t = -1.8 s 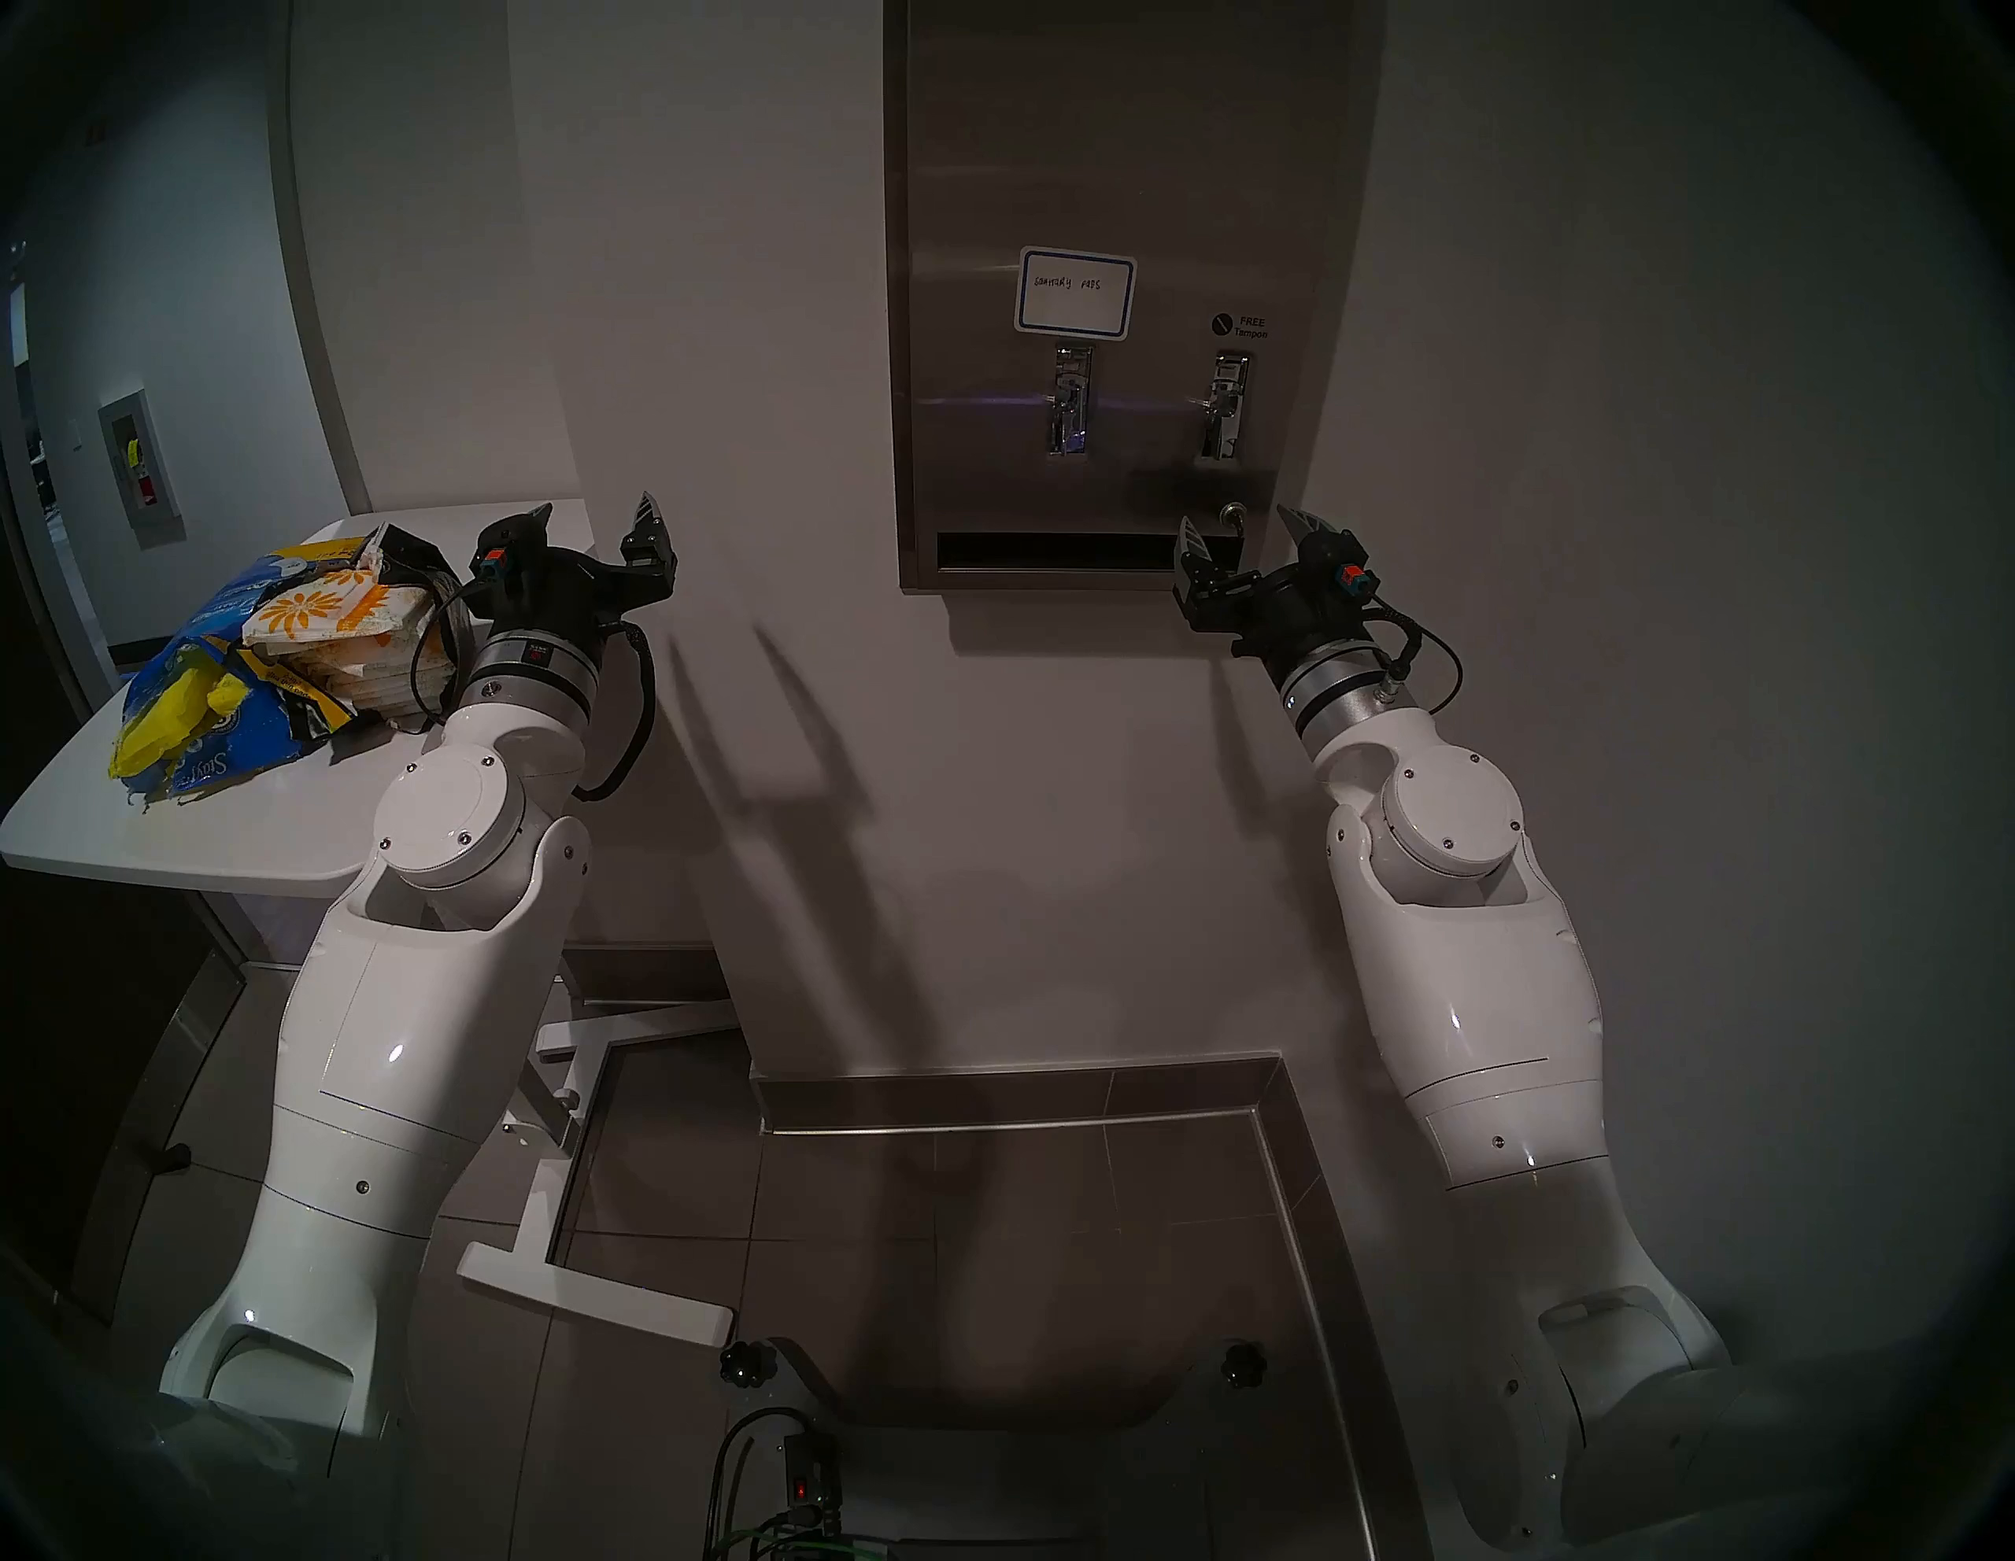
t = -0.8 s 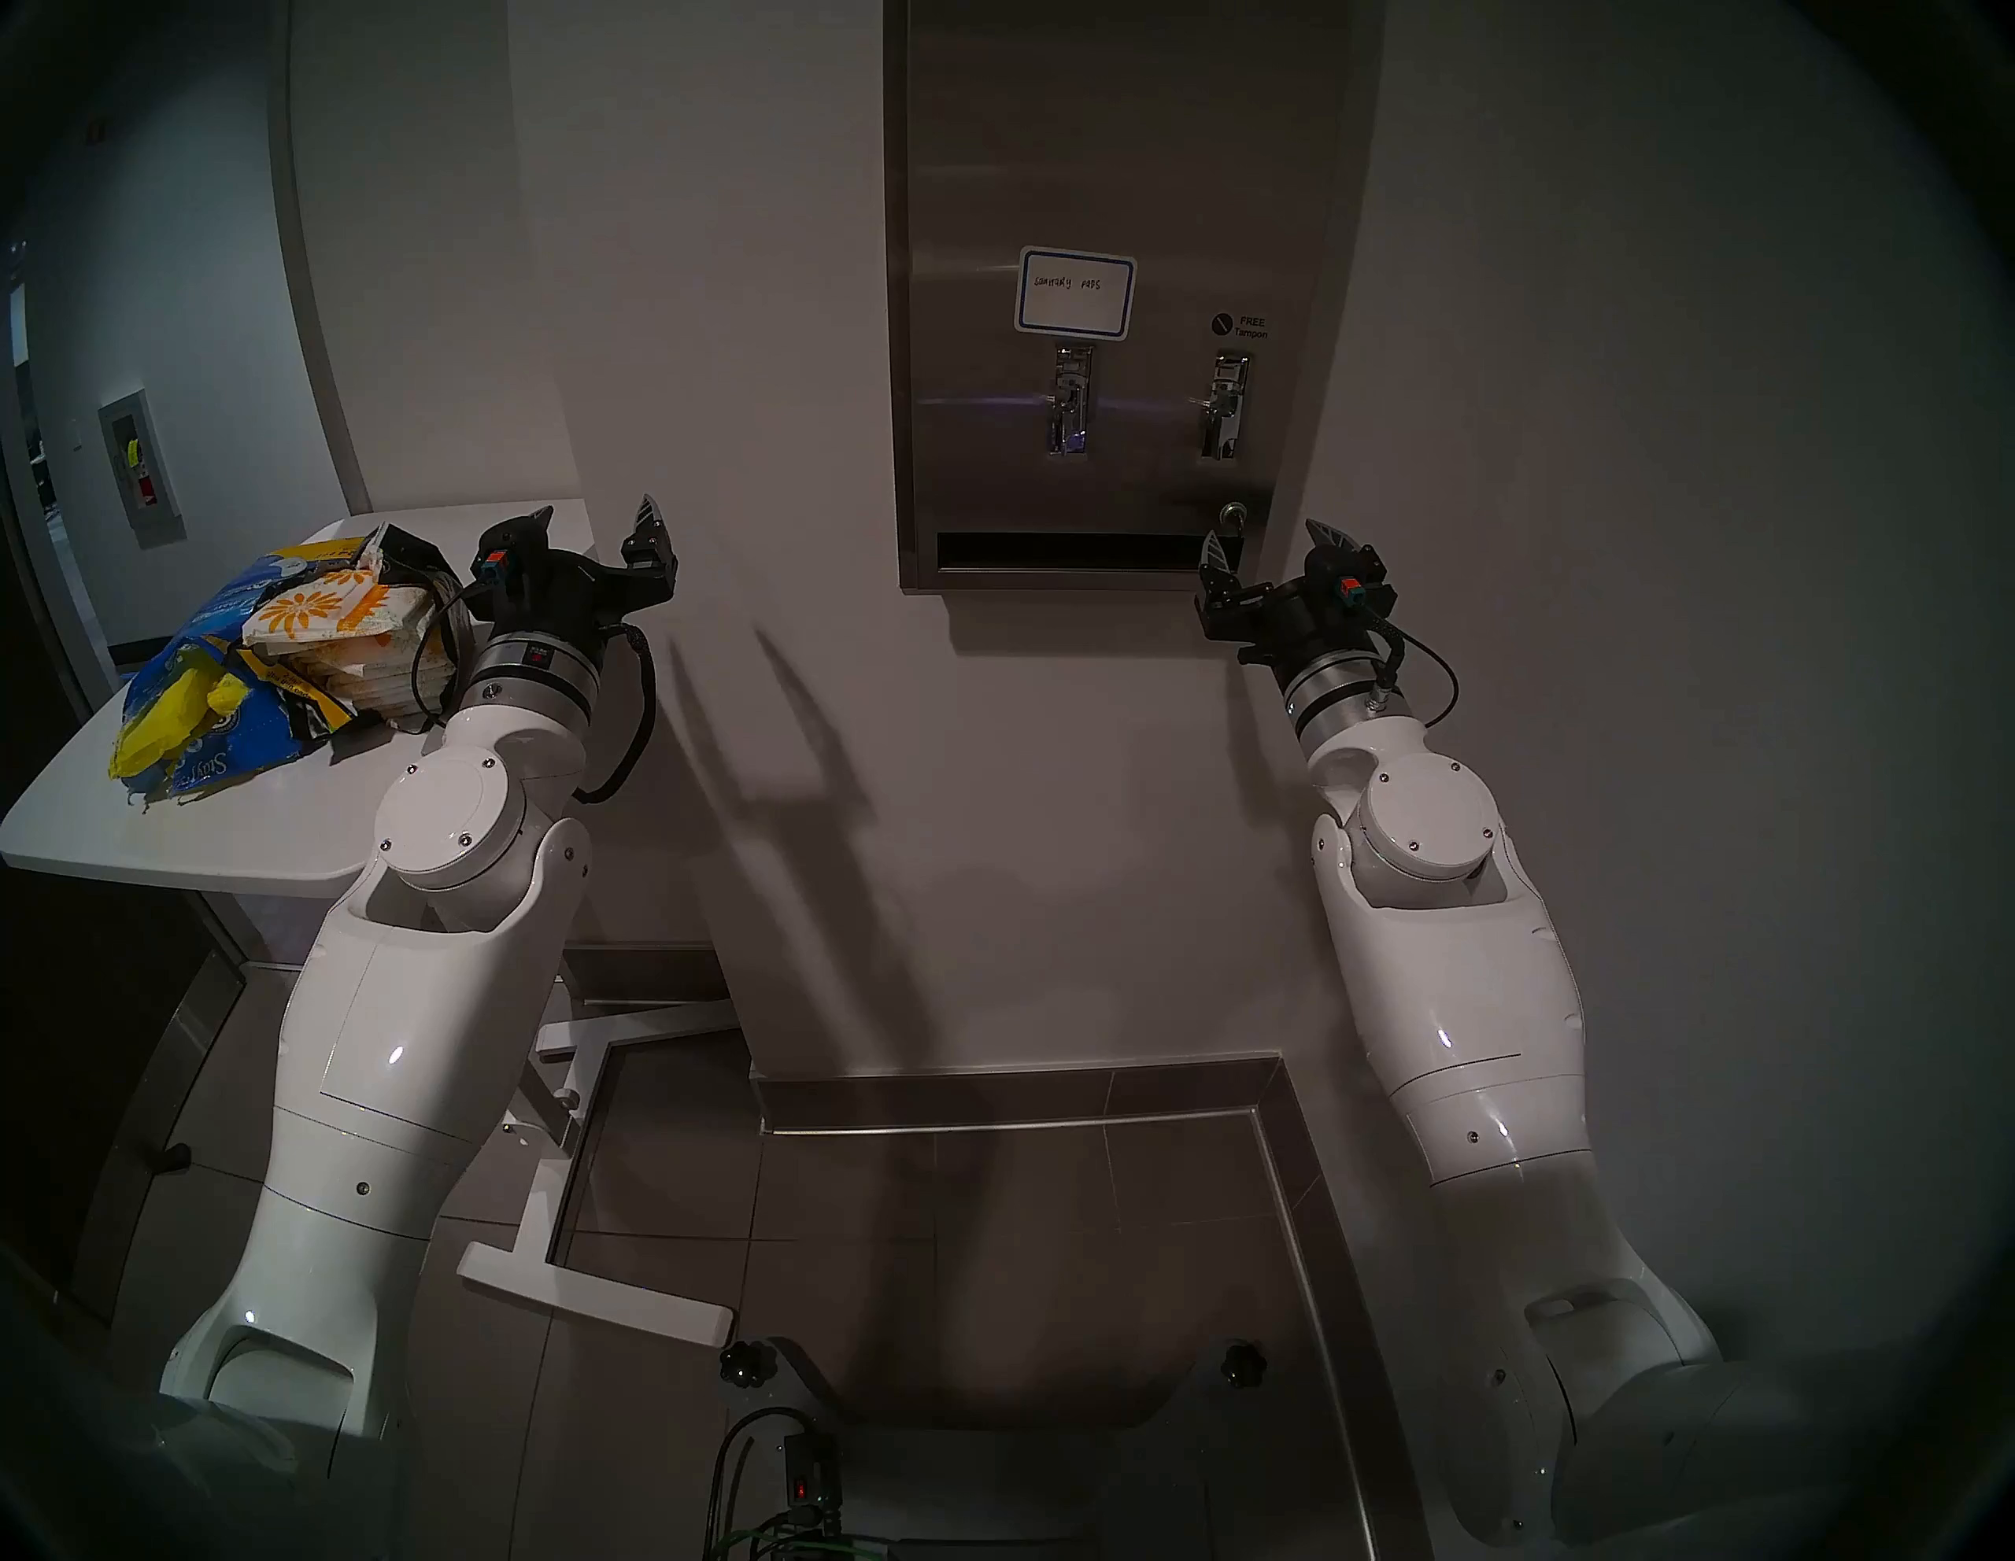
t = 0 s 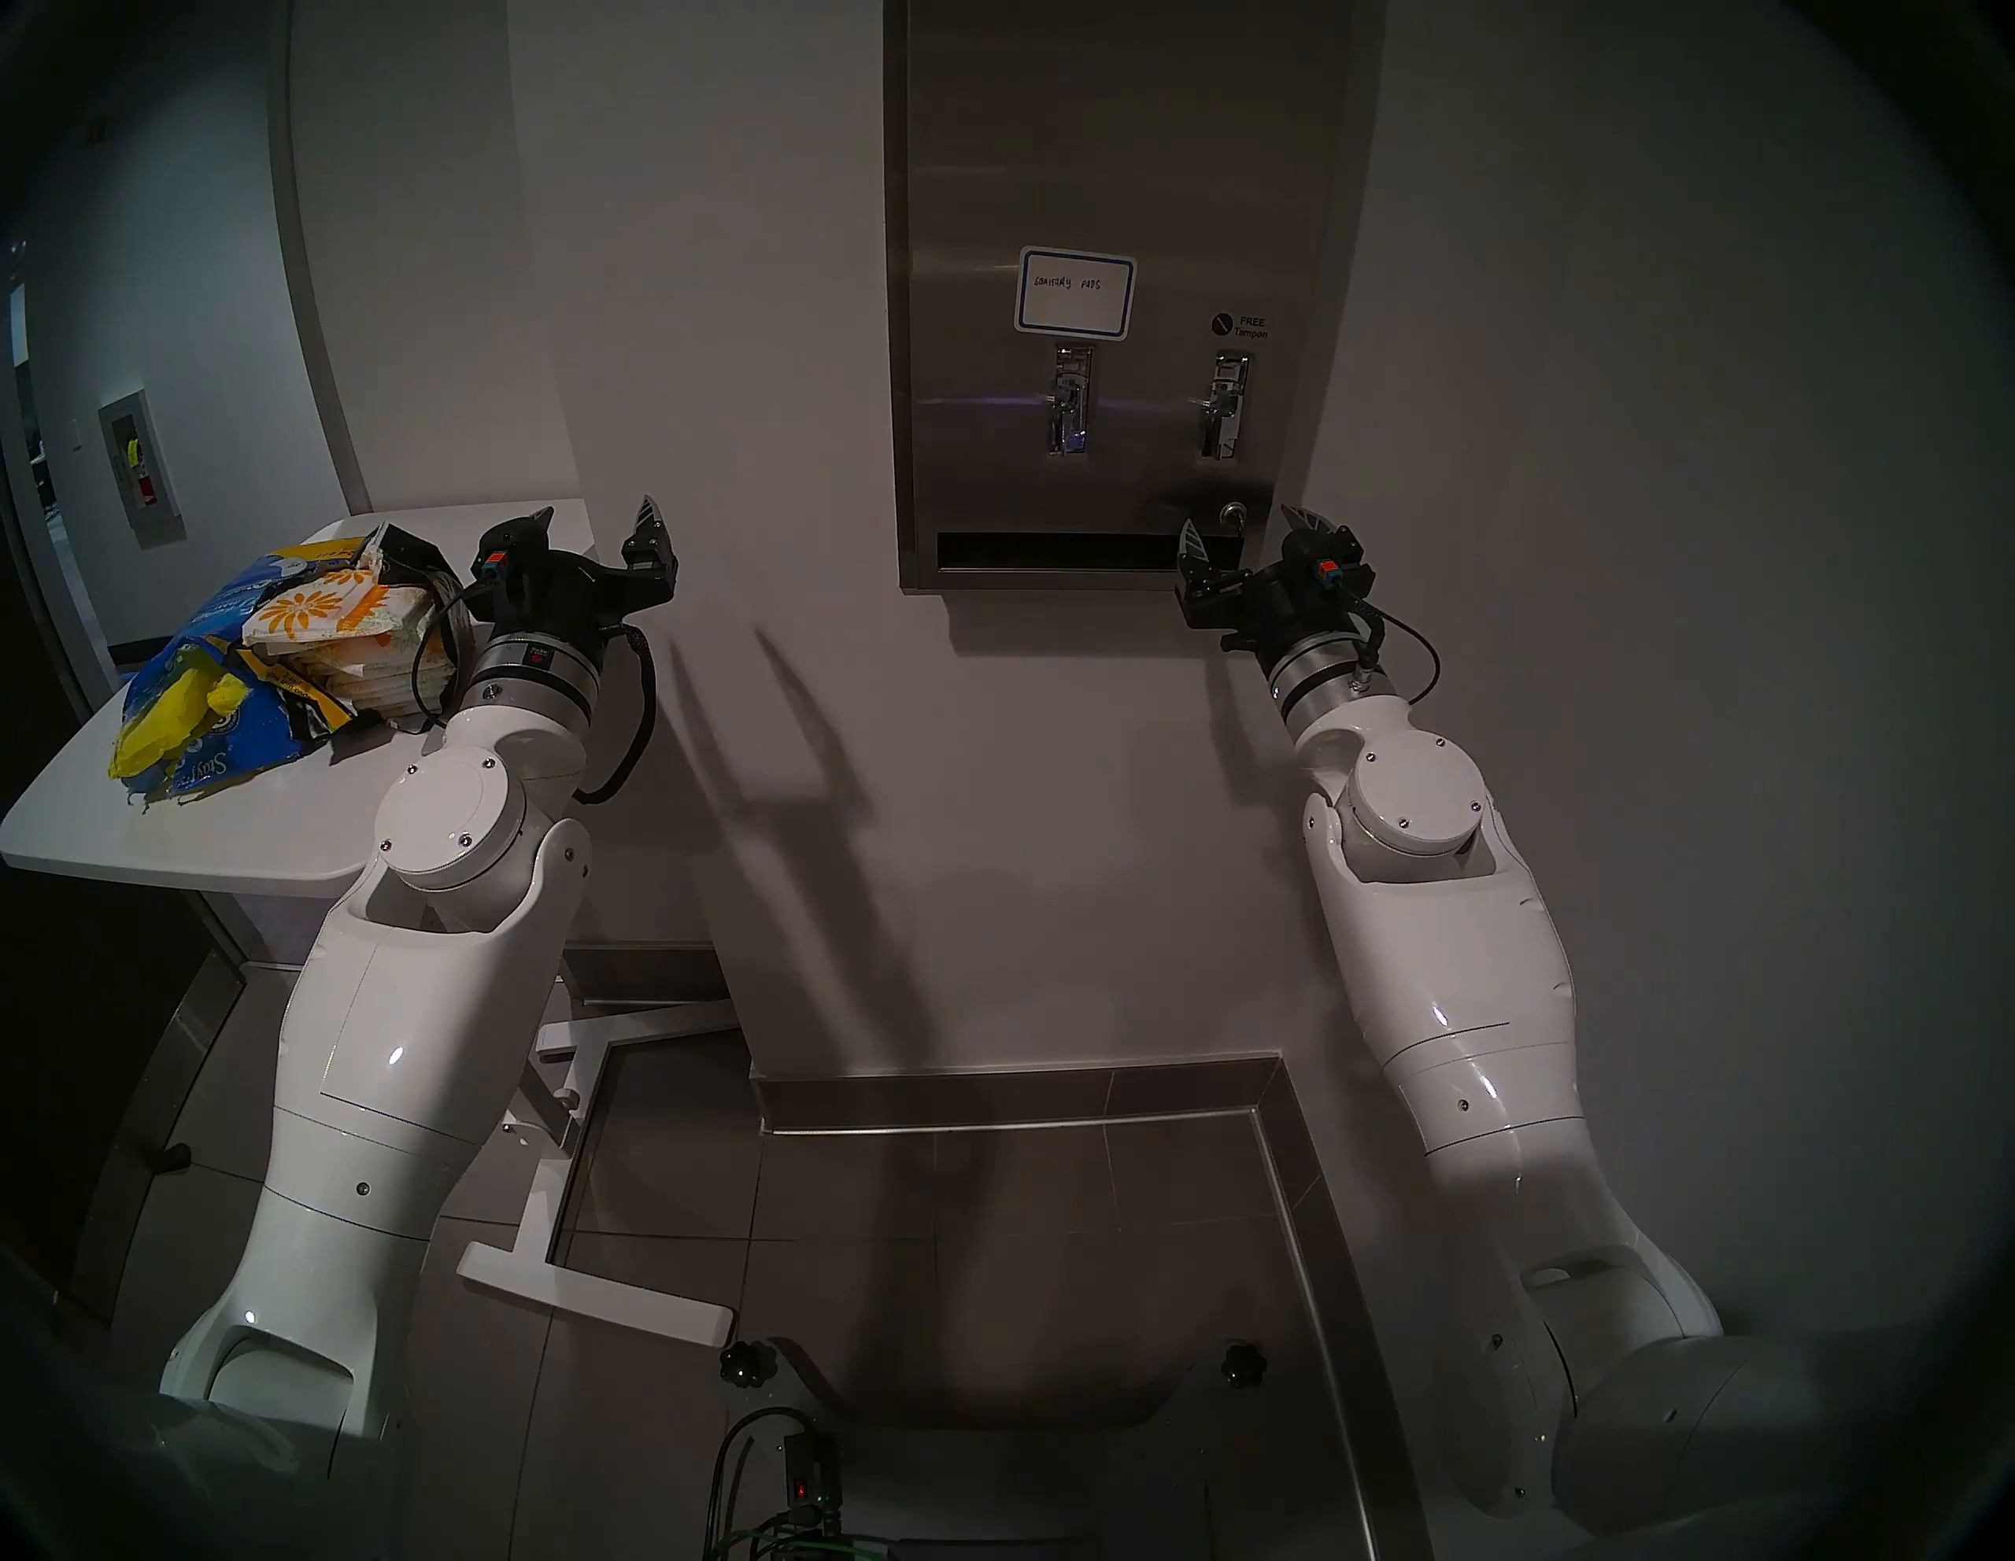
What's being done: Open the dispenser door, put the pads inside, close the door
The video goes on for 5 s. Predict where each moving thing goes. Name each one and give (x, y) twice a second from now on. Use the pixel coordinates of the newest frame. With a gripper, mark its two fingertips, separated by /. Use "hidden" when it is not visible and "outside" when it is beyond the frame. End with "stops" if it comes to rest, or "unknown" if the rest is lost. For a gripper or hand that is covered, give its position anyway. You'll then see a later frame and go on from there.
robot's right gripper: (1295, 539)/(1203, 555) (1315, 528)/(1223, 544) (1296, 527)/(1240, 536) (1272, 532)/(1241, 537) (1252, 532)/(1243, 534) (1249, 532)/(1246, 533) (1252, 538)/(1249, 539) (1241, 531)/(1238, 531) (1218, 535)/(1216, 536) (1245, 513)/(1242, 514) (1291, 478)/(1288, 479)

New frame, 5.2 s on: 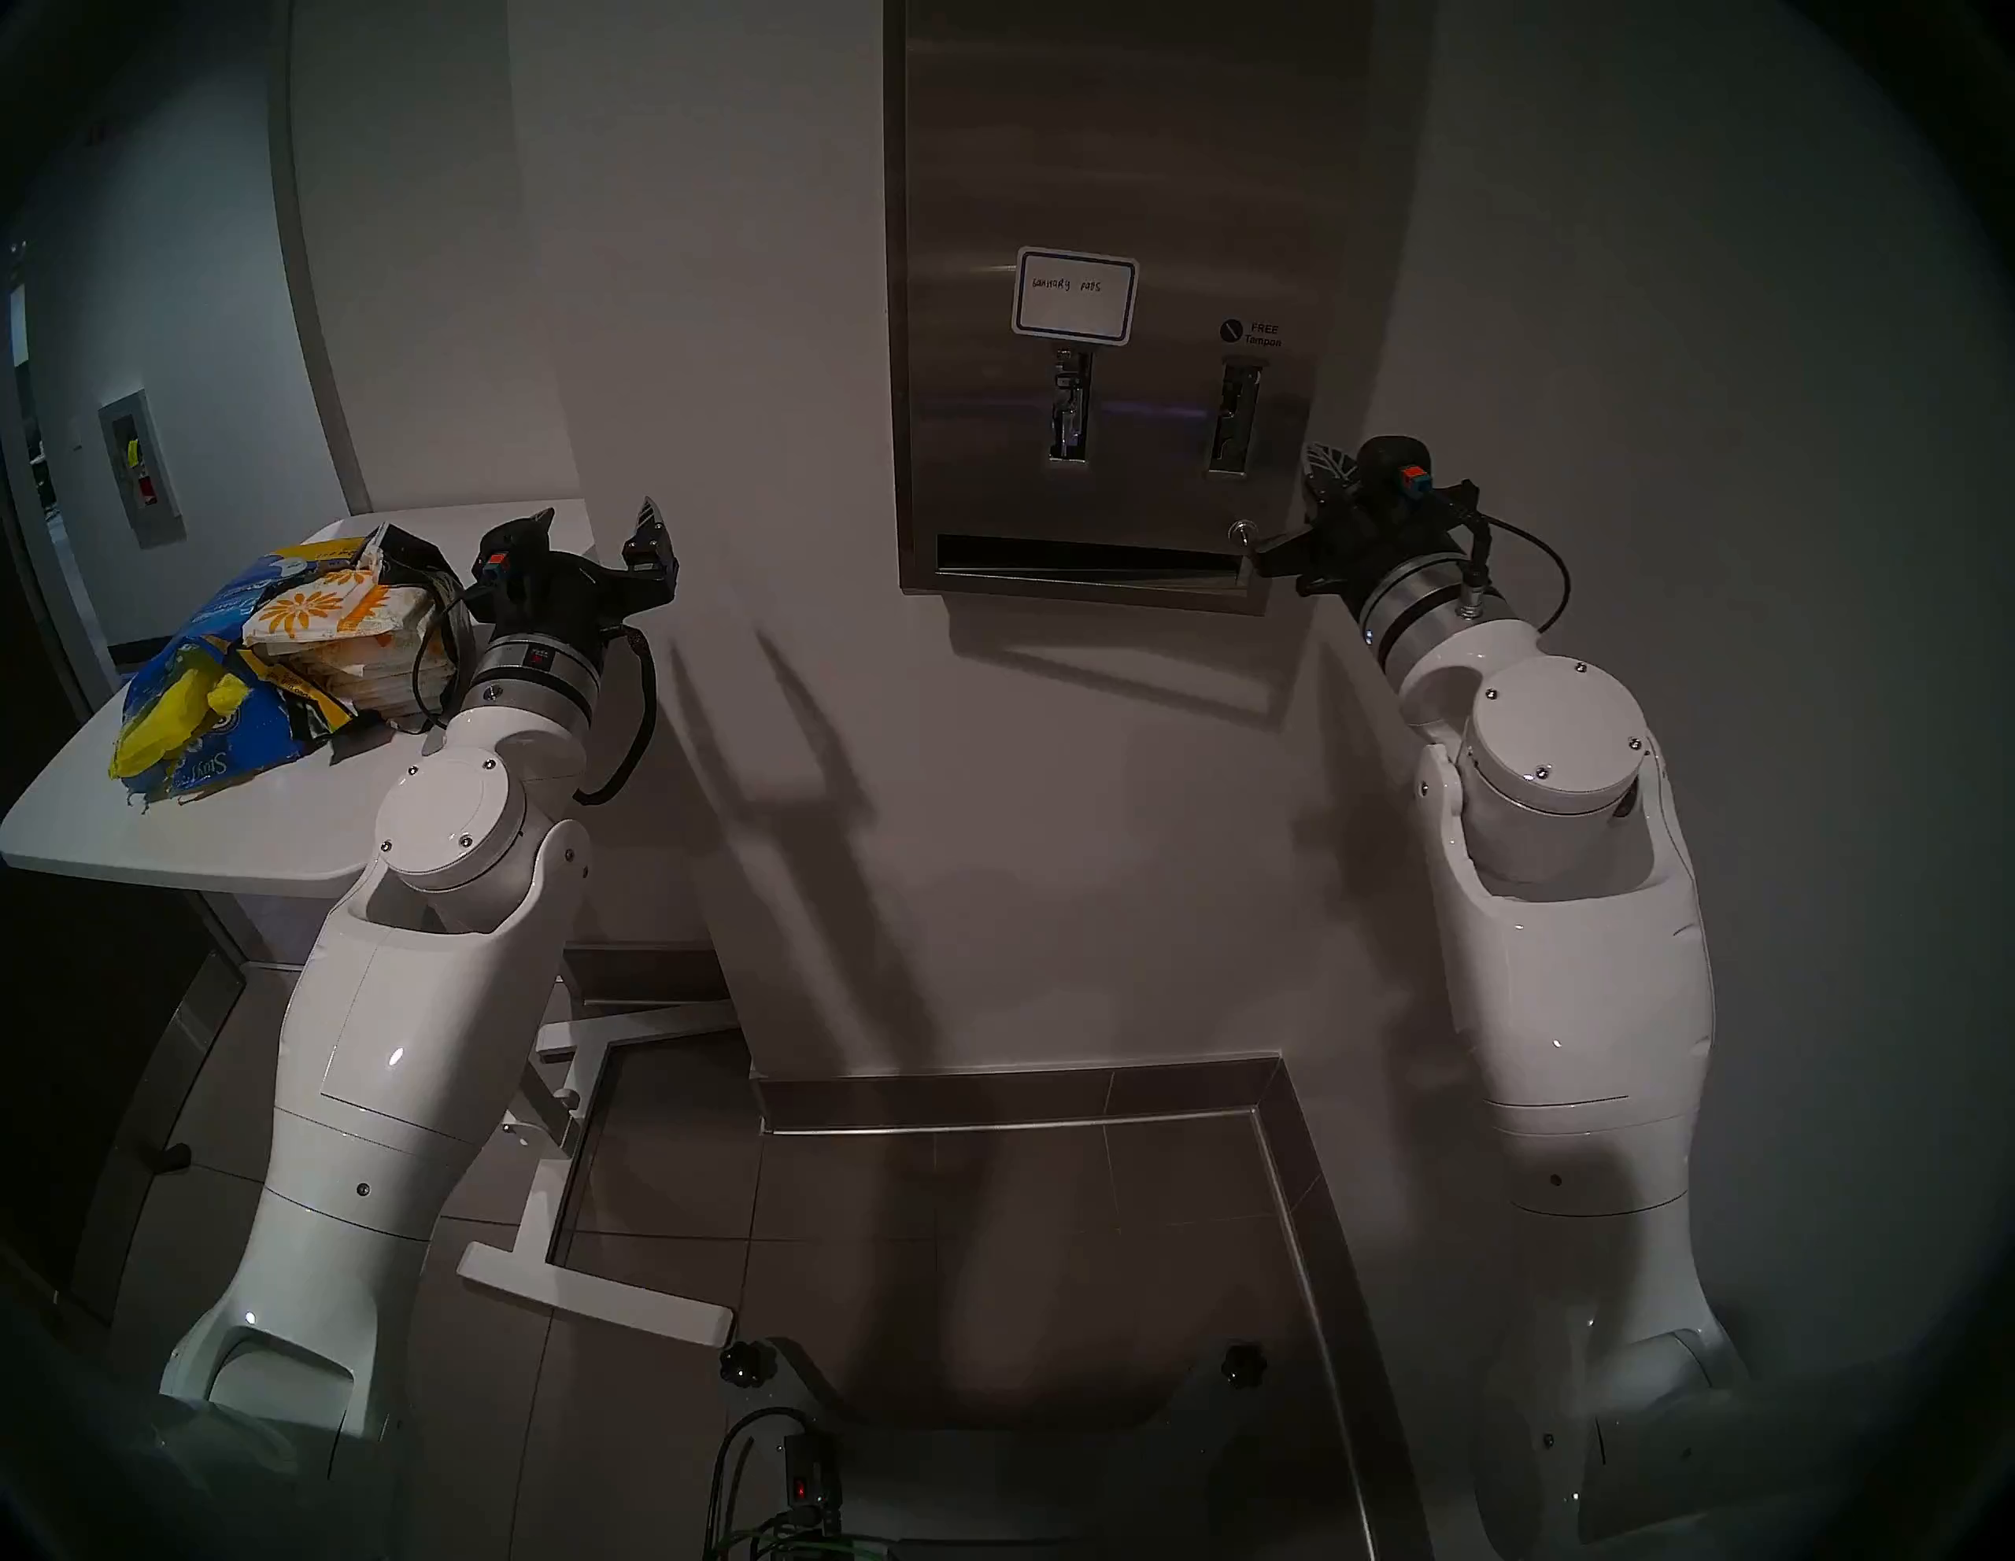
robot's right gripper: (1327, 474)/(1324, 475) (1388, 506)/(1385, 506) (1371, 583)/(1368, 584) (1357, 581)/(1354, 582) (1336, 575)/(1334, 575) (1309, 564)/(1307, 564) (1308, 570)/(1306, 570) (1314, 583)/(1312, 584) (1367, 625)/(1365, 627) (1392, 632)/(1390, 633) (1374, 629)/(1372, 630)

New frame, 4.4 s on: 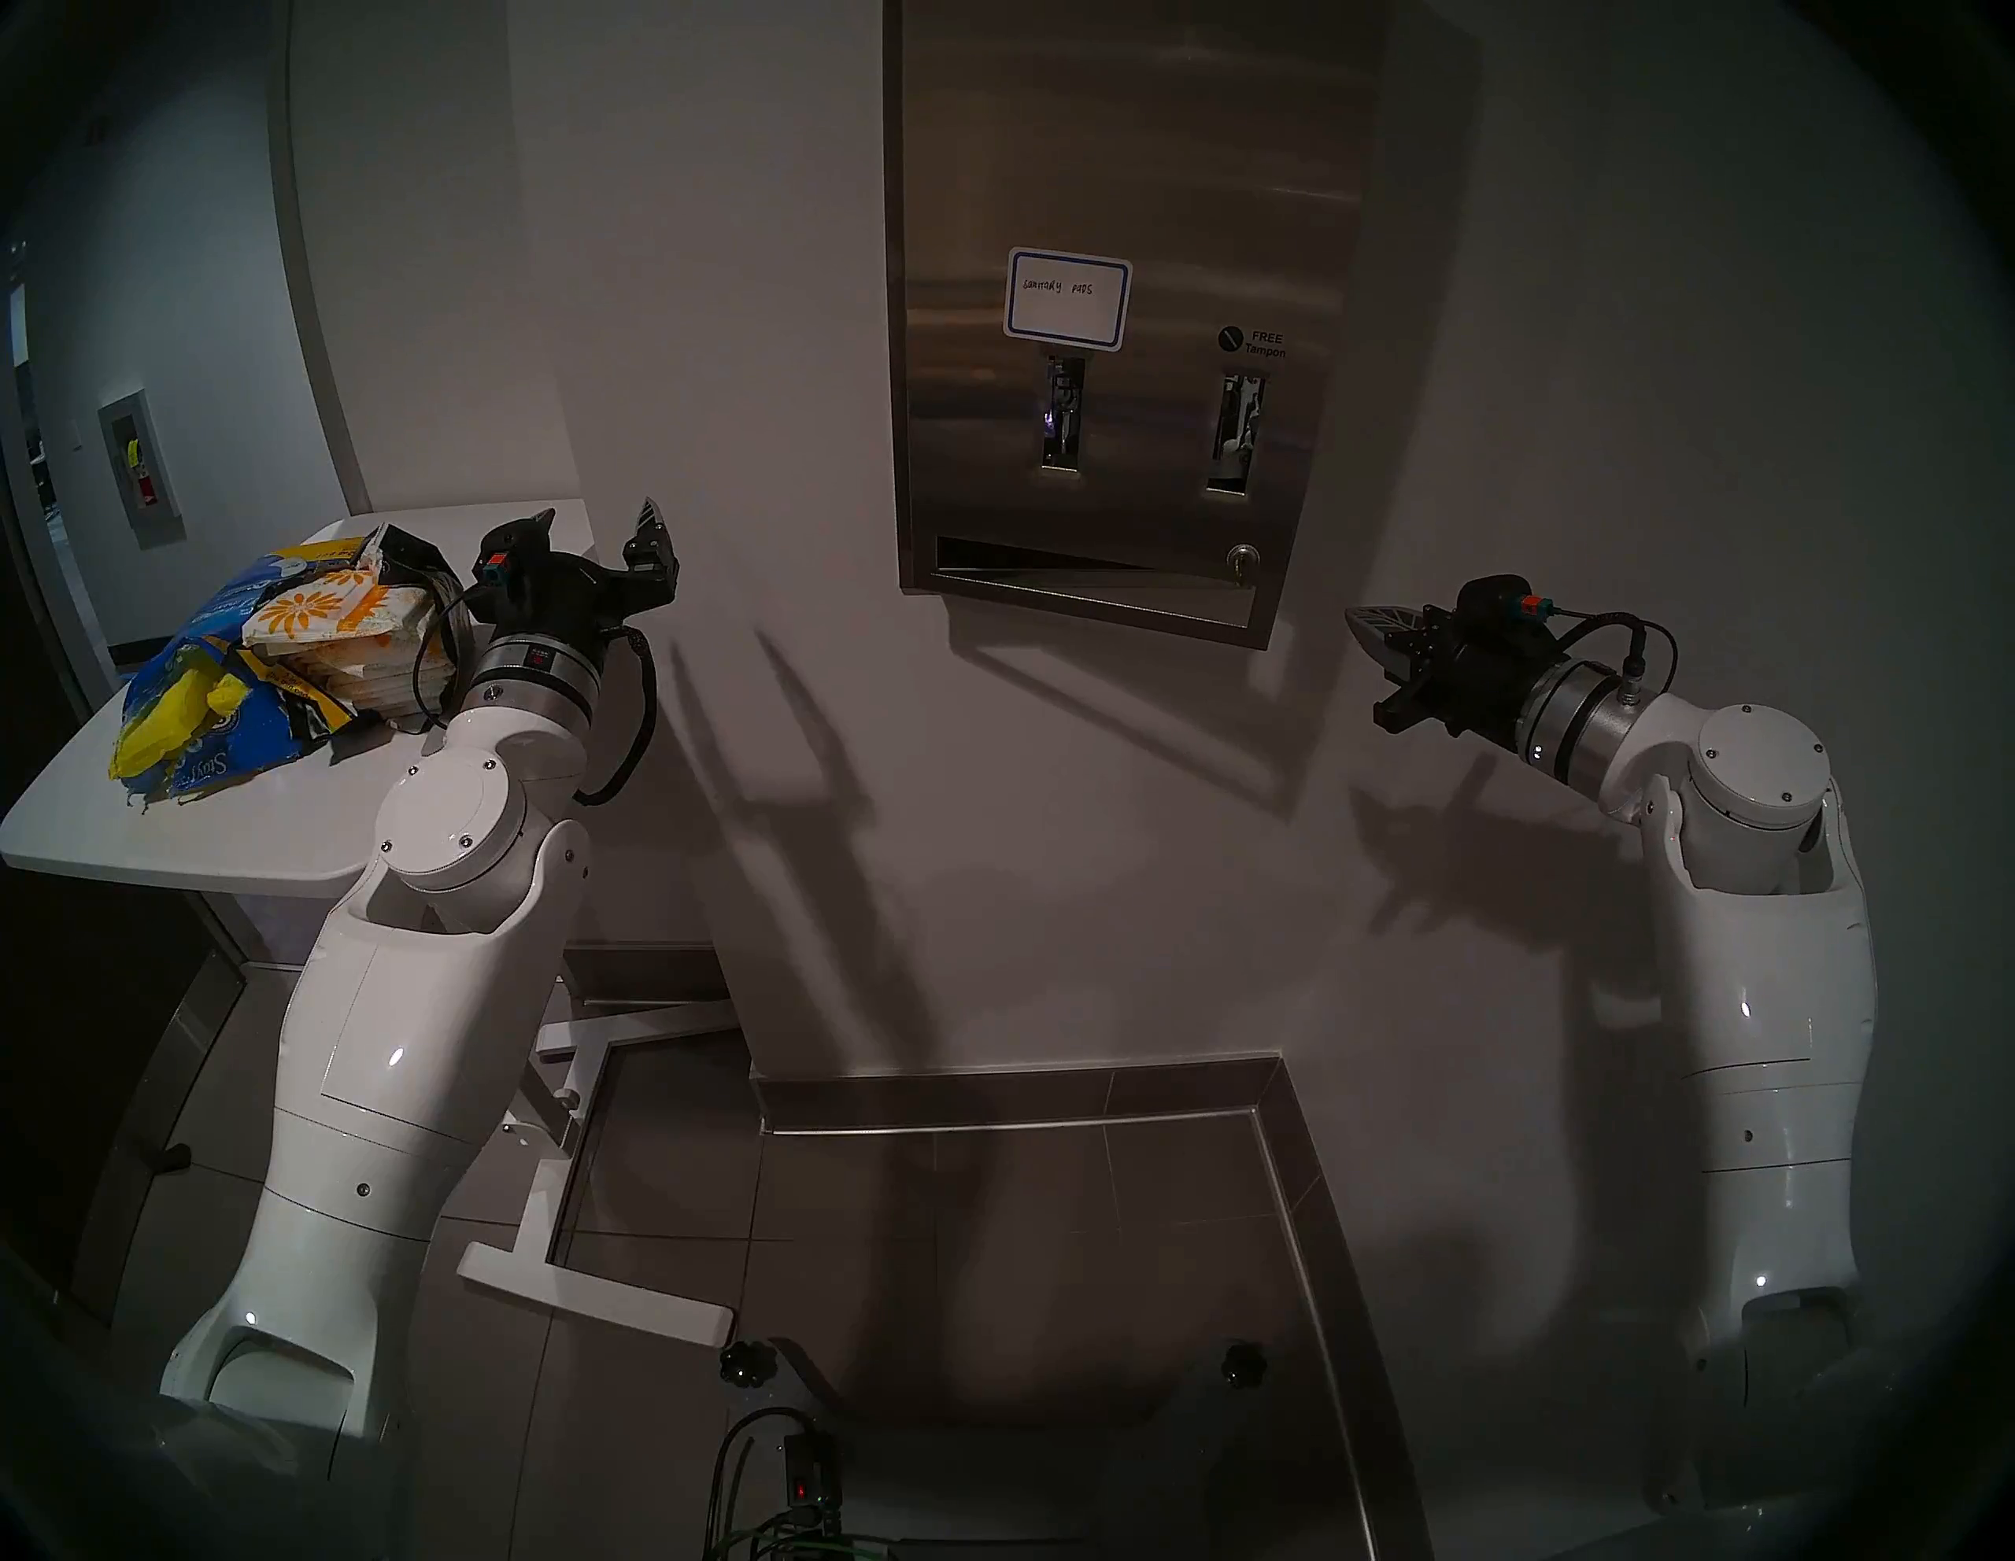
robot's left gripper: (536, 539)/(636, 528) (552, 546)/(650, 540) (581, 616)/(673, 614) (622, 665)/(710, 670) (644, 741)/(727, 752) (654, 759)/(735, 769) (679, 784)/(760, 792) (719, 792)/(799, 805) stops
robot's right gripper: (1392, 632)/(1390, 633) (1379, 630)/(1377, 632) (1361, 624)/(1359, 625) (1352, 617)/(1350, 618) (1352, 605)/(1350, 606) (1358, 594)/(1356, 595) (1369, 588)/(1367, 589) (1377, 582)/(1375, 583) (1369, 563)/(1367, 564) (1339, 553)/(1337, 555) (1344, 529)/(1342, 530)

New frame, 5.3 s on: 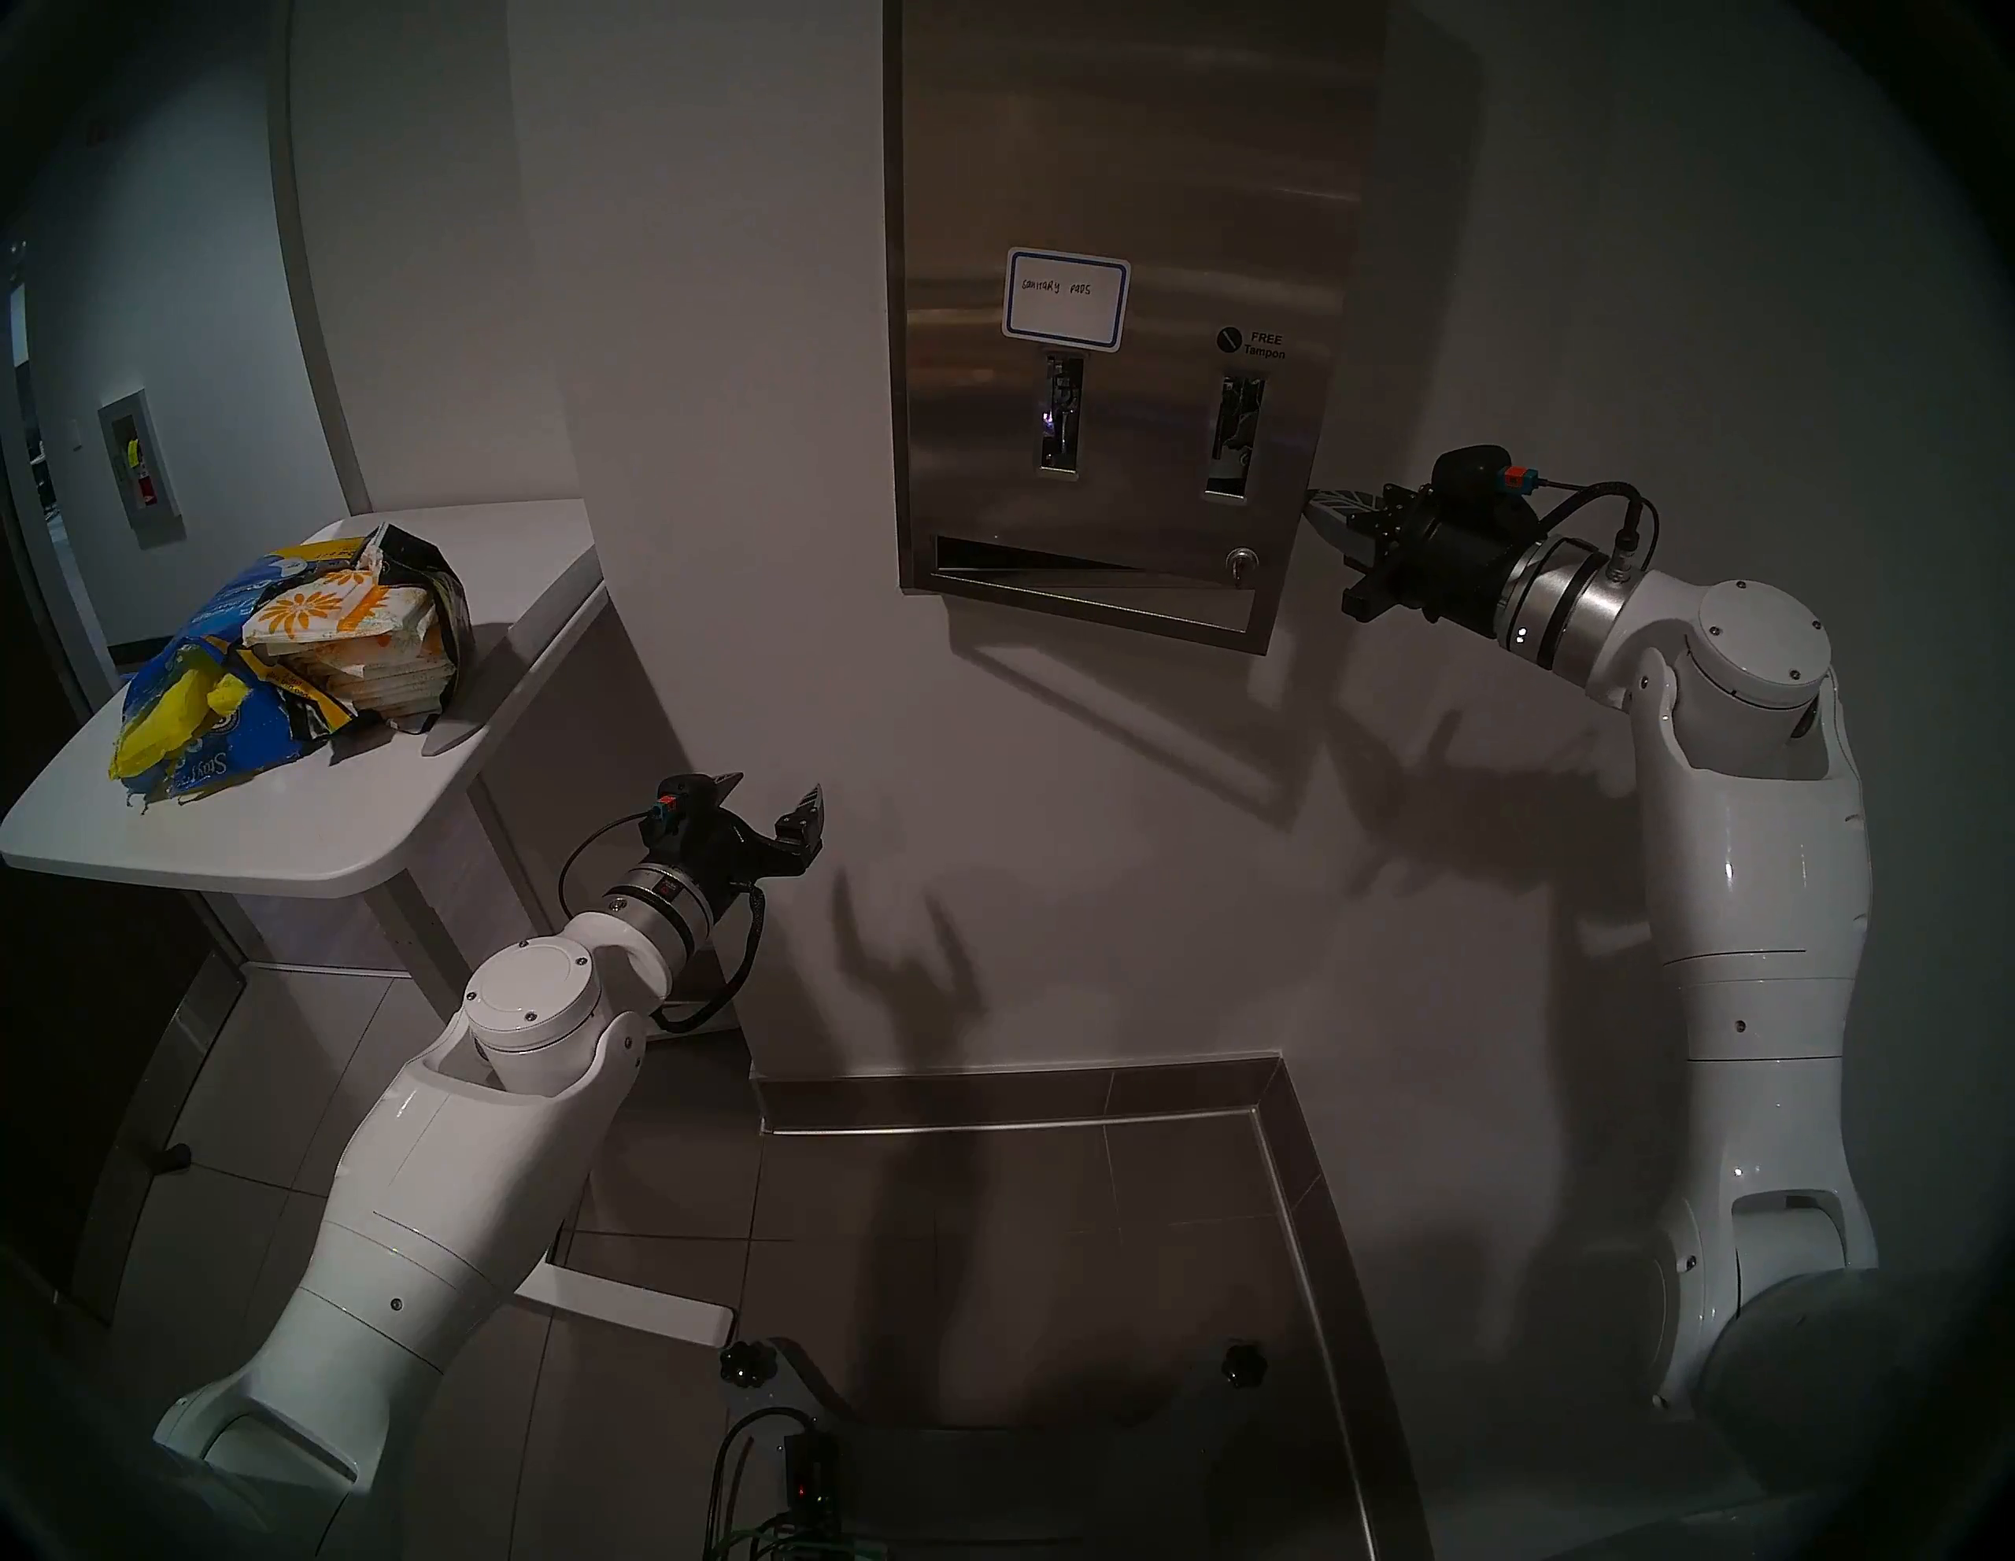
stainless steel dispenser door: (1124, 296) (1124, 296) (1124, 296) (1124, 296) (1124, 296) (1123, 297) (1121, 299) (1106, 306) (1092, 314) stops
robot's right gripper: (1350, 515)/(1348, 517) (1376, 492)/(1374, 494) (1399, 468)/(1397, 470) (1409, 491)/(1407, 492) (1362, 515)/(1360, 516) (1322, 492)/(1320, 493) (1313, 459)/(1312, 460) (1253, 417)/(1251, 418) (1257, 407)/(1256, 409) (1288, 452)/(1287, 453) (1288, 463)/(1288, 464)

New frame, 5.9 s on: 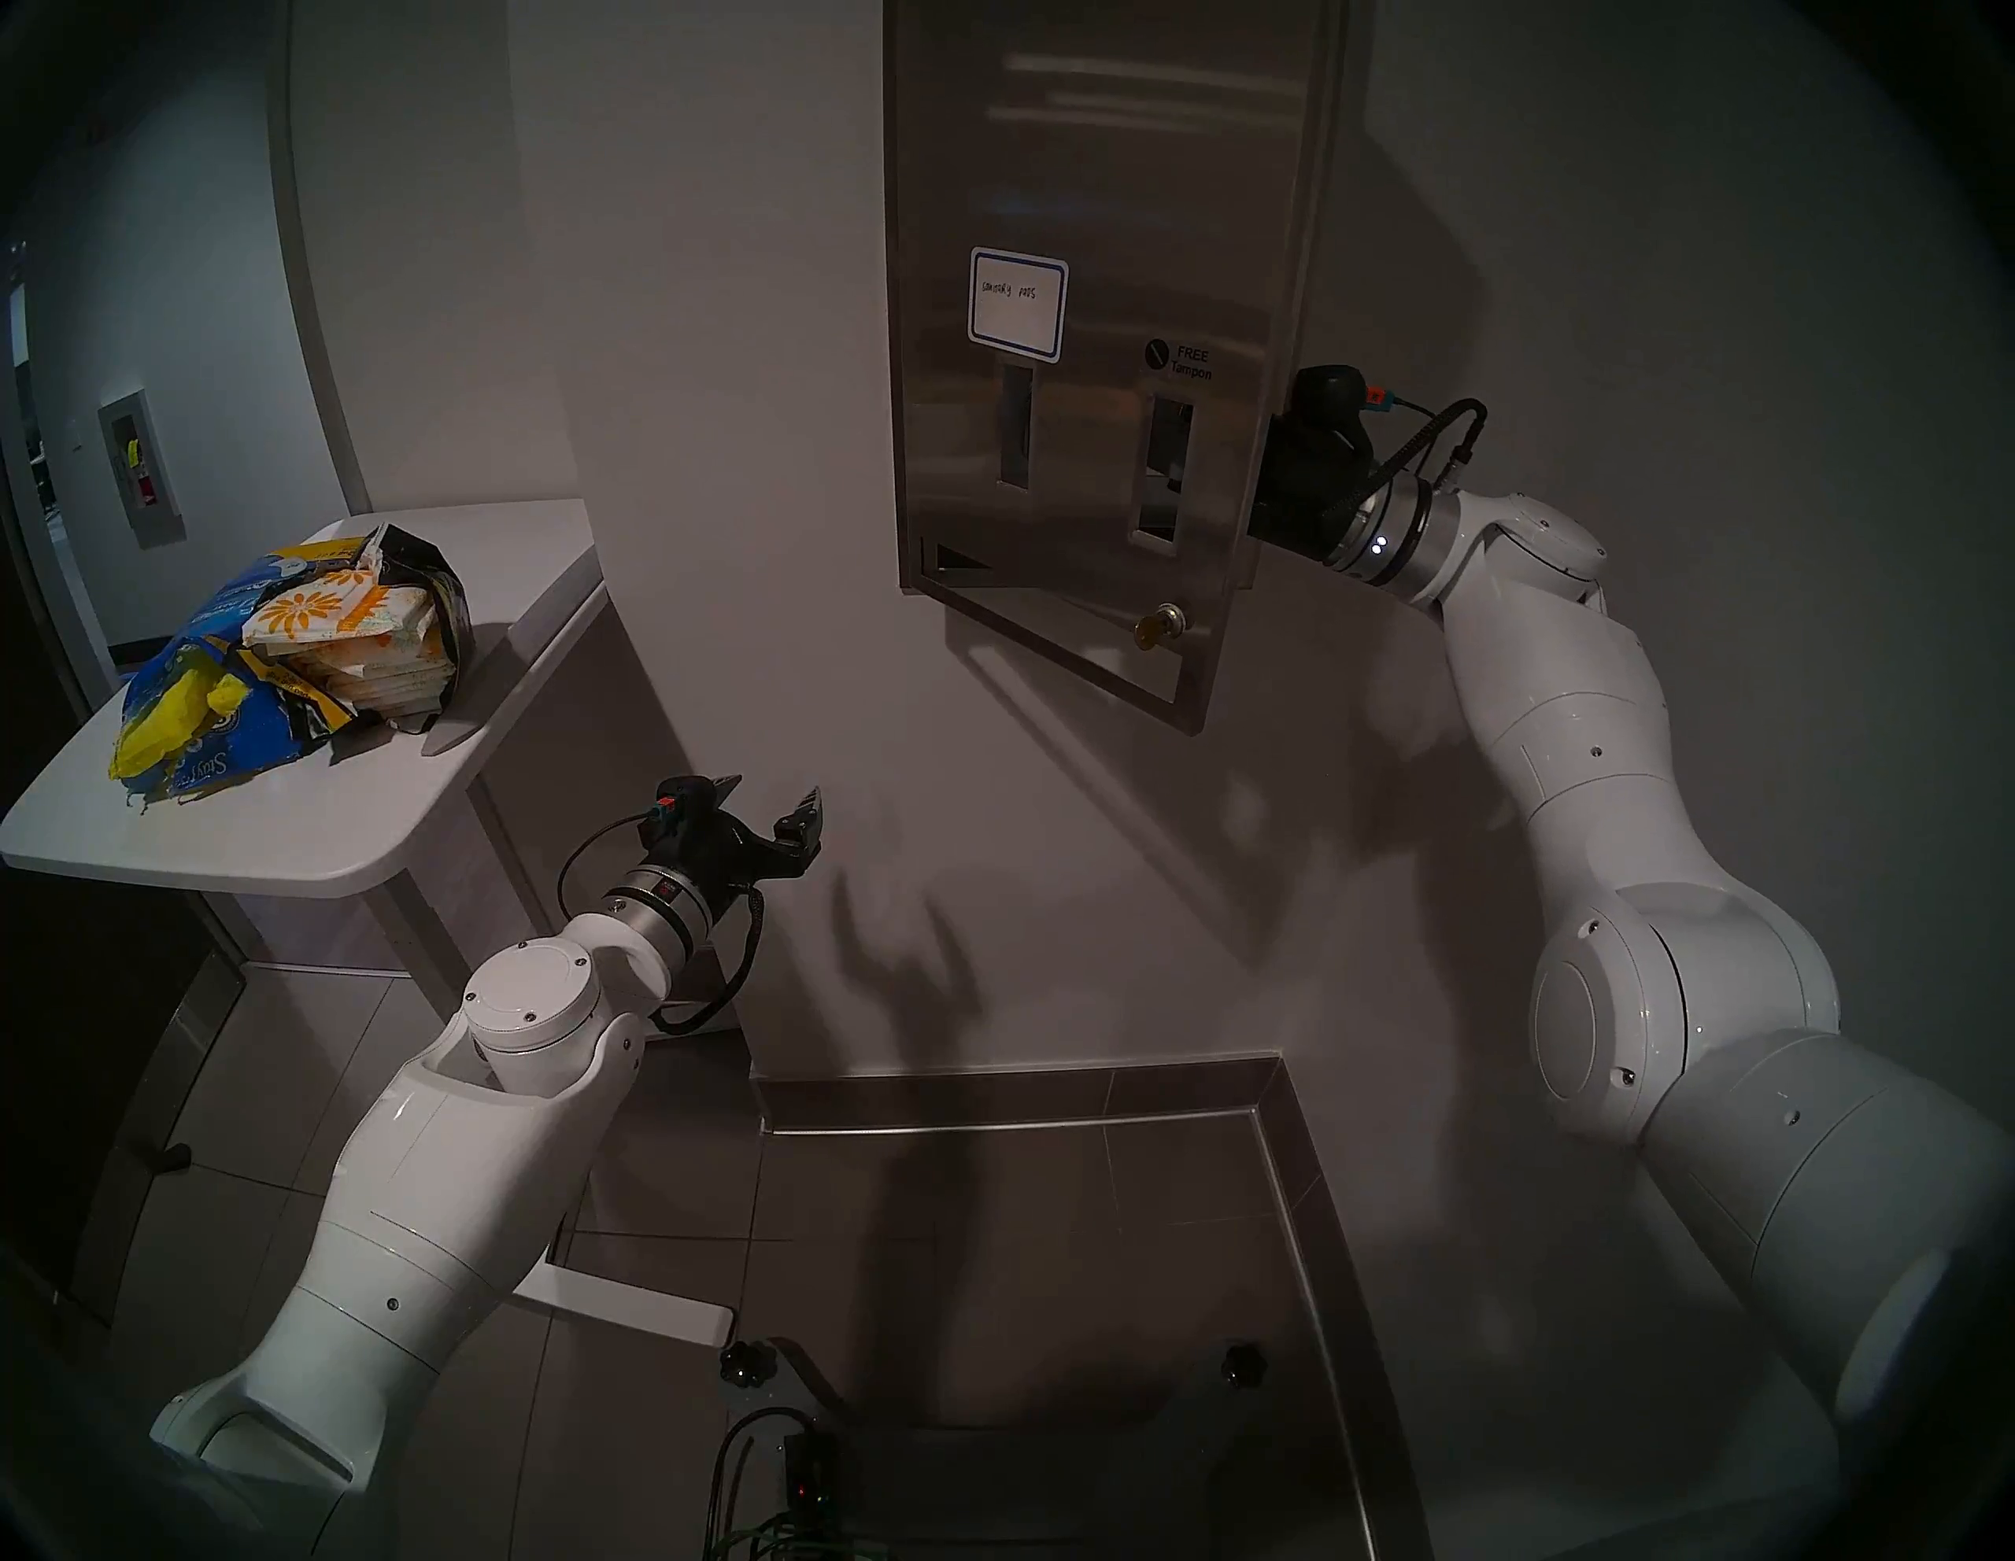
stainless steel dispenser door: (1099, 315) (1048, 327) (960, 346) (938, 352) (926, 356) (821, 344) (737, 330) (699, 315) (690, 305) stops
robot's right gripper: (1157, 437)/(1157, 438) (1092, 407)/(1092, 408) (1073, 400)/(1073, 402) (1054, 381)/(1054, 383) (991, 354)/(991, 356) (896, 341)/(896, 343) (833, 315)/(832, 317) (778, 331)/(777, 333) (771, 324)/(770, 326) stops

